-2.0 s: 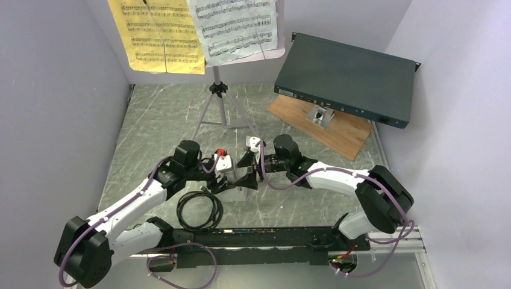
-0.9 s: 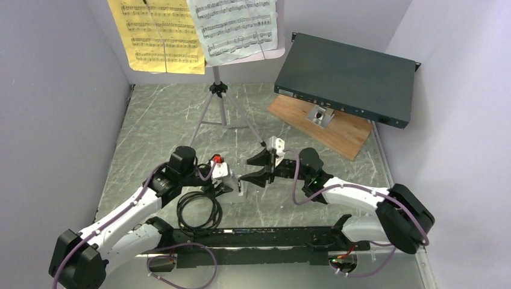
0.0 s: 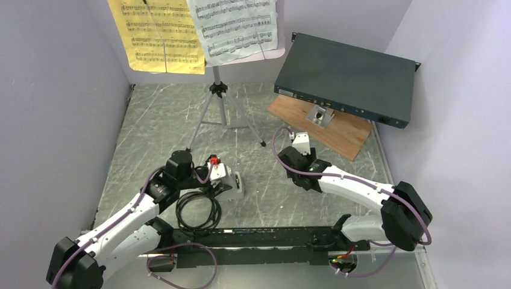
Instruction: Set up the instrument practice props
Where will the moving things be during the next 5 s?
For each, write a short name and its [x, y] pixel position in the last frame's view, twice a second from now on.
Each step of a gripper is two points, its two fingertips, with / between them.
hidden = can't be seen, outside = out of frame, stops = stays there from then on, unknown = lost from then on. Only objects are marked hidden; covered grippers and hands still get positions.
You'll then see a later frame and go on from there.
robot's right gripper: [295, 167]/[310, 165] [253, 186]/[260, 167] [238, 188]/[236, 177] [237, 185]/[236, 177] [238, 184]/[237, 178] [237, 184]/[237, 179] [239, 183]/[239, 180] [240, 184]/[240, 181] [242, 186]/[241, 183] [241, 184]/[240, 181] [239, 188]/[239, 173]

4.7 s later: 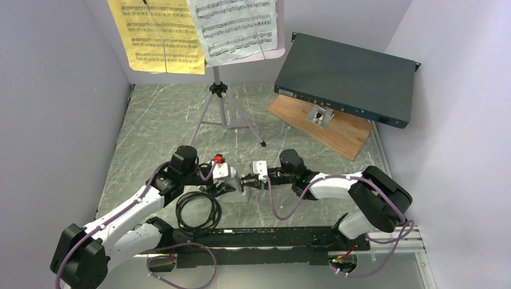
white metronome: [233, 188] [233, 188] [233, 188] [233, 188] [232, 187] [233, 187] [233, 187] [216, 176] [189, 162] [158, 149] [151, 137]
robot's left gripper: [233, 171]/[235, 188] [233, 171]/[235, 188] [233, 171]/[235, 188] [232, 170]/[234, 187] [233, 169]/[235, 186] [233, 169]/[235, 186] [233, 169]/[235, 186] [212, 153]/[222, 167] [170, 140]/[186, 146] [135, 131]/[151, 128] [133, 116]/[148, 111]
robot's right gripper: [241, 185]/[240, 180] [240, 183]/[240, 174] [237, 180]/[237, 174] [235, 175]/[235, 172] [236, 172]/[236, 171] [236, 164]/[237, 163] [255, 171]/[260, 160] [265, 168]/[272, 155] [266, 168]/[272, 155] [268, 170]/[274, 157] [273, 170]/[279, 158]

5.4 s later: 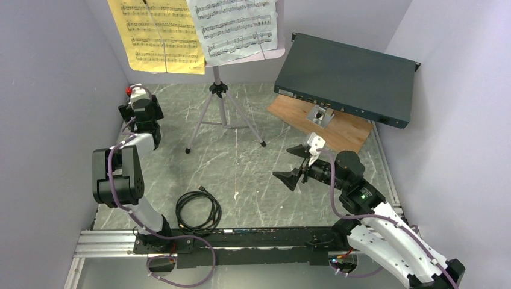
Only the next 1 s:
robot's left gripper: [130, 116]/[150, 109] [116, 115]/[137, 100] [140, 95]/[164, 89]
robot's right gripper: [273, 172]/[287, 150] [299, 136]/[323, 125] [375, 113]/[407, 114]

